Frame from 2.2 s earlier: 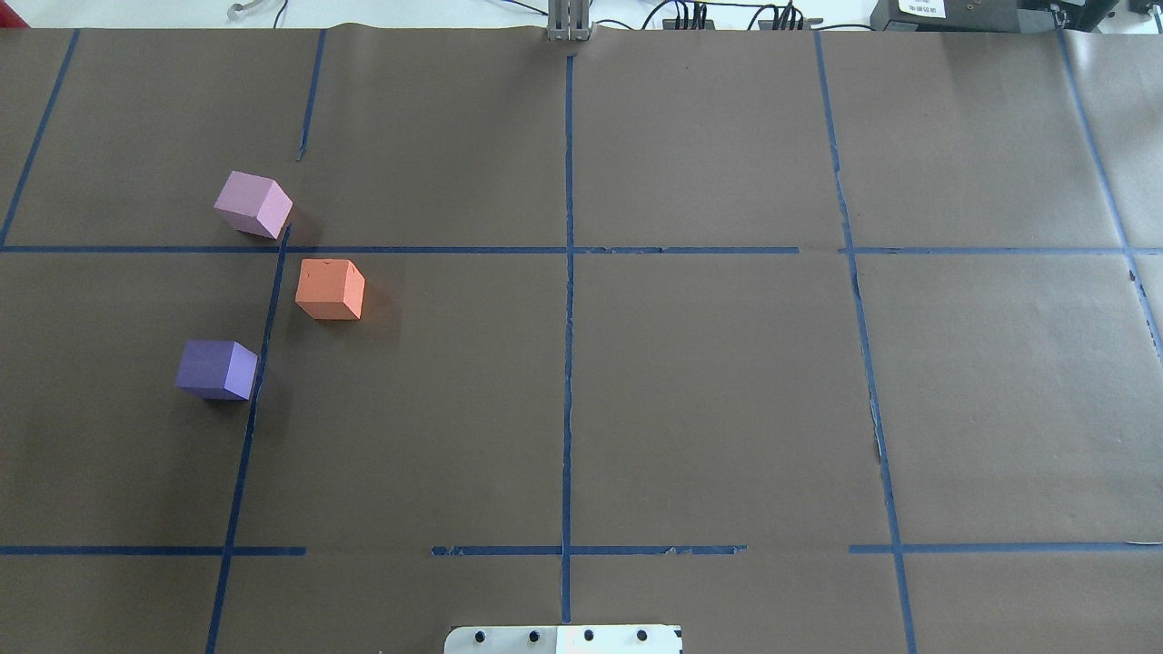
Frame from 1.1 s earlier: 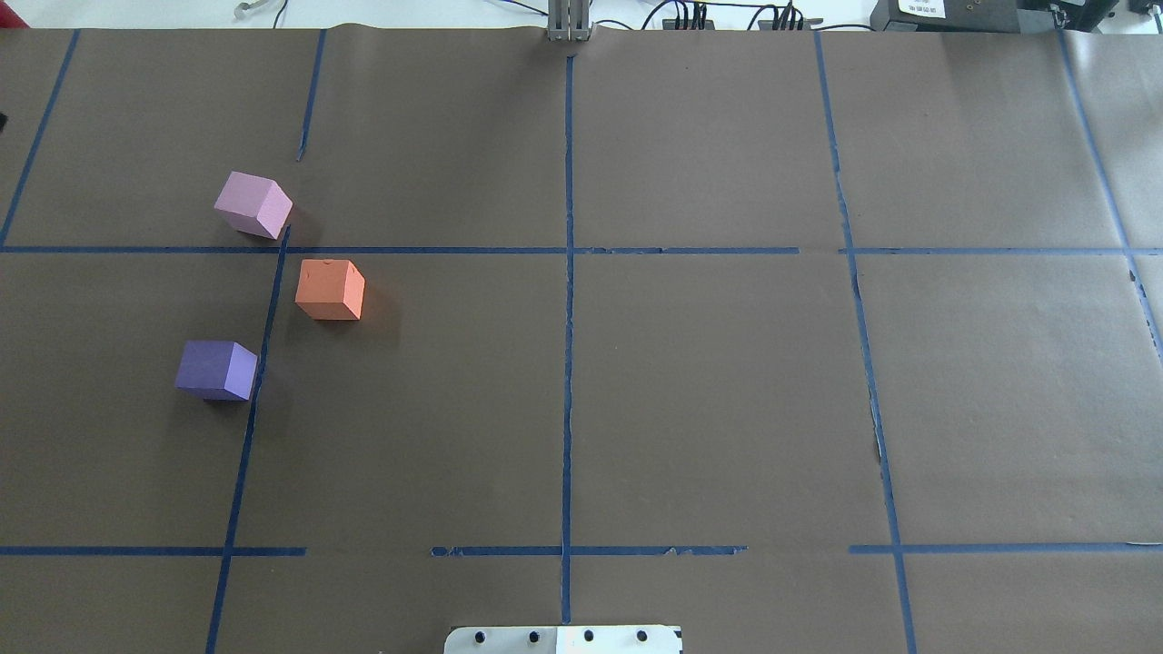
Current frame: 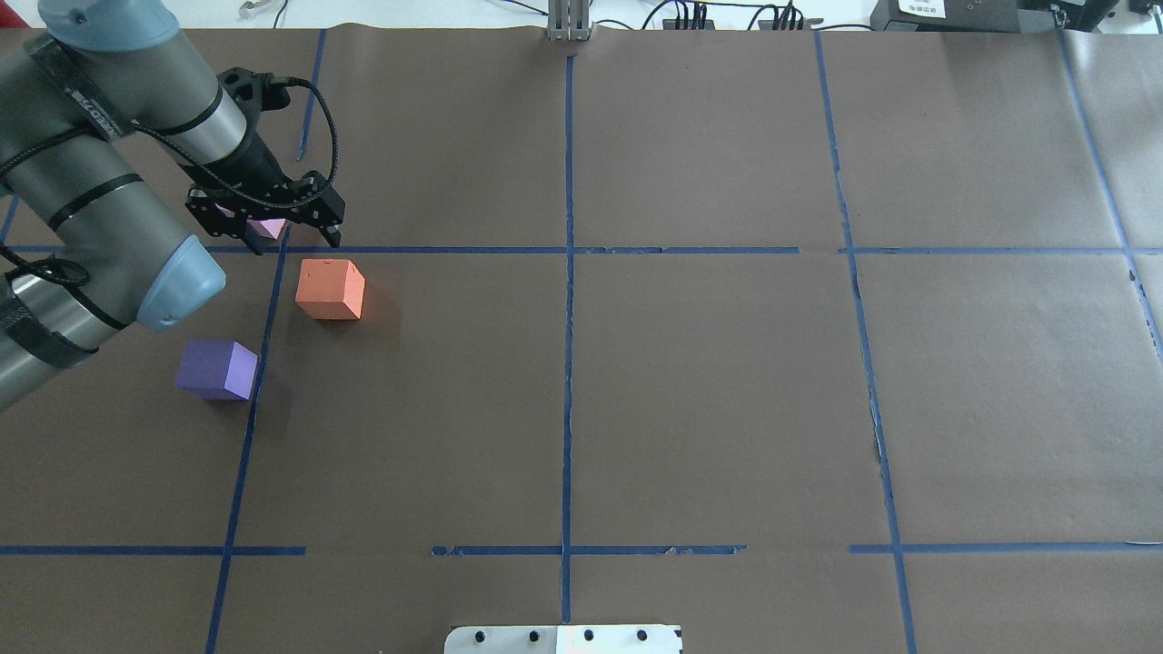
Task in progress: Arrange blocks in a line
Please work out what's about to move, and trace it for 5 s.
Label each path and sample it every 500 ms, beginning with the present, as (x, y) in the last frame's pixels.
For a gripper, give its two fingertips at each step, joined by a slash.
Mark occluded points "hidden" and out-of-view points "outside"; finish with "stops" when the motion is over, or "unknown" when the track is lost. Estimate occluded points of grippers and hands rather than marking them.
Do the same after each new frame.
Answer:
orange block: (331, 289) (331, 289) (331, 289) (331, 289) (332, 289) (333, 288) (303, 254) (245, 248) (140, 242) (164, 249) (188, 256)
robot's left gripper: (265, 250)/(335, 245) (285, 269)/(352, 262) (298, 285)/(364, 279) (301, 294)/(365, 290) (303, 292)/(366, 288) (316, 295)/(363, 292) (288, 258)/(331, 256) (204, 211)/(256, 212) (119, 238)/(168, 246) (119, 260)/(164, 264) (180, 261)/(221, 261)

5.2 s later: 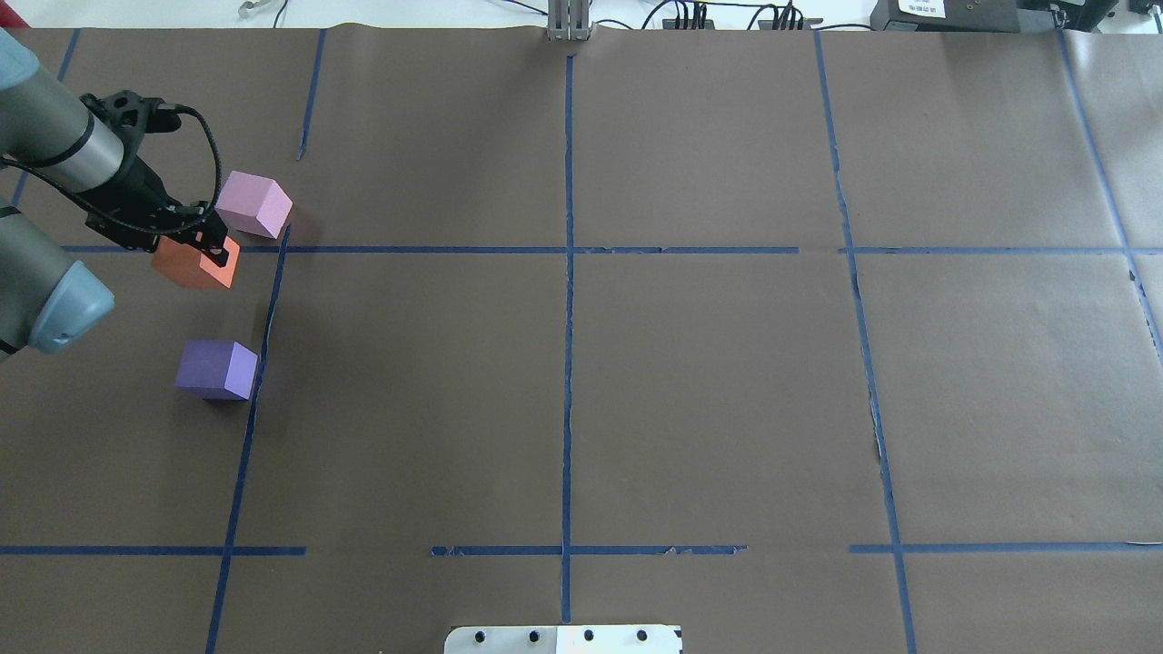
orange block: (196, 258) (214, 270) (228, 280) stops
robot's left gripper: (194, 268)/(234, 269) (205, 277)/(244, 279) (211, 284)/(250, 286) (212, 286)/(257, 287) (203, 282)/(264, 284) (181, 252)/(245, 252) (52, 176)/(129, 185) outside outside outside outside

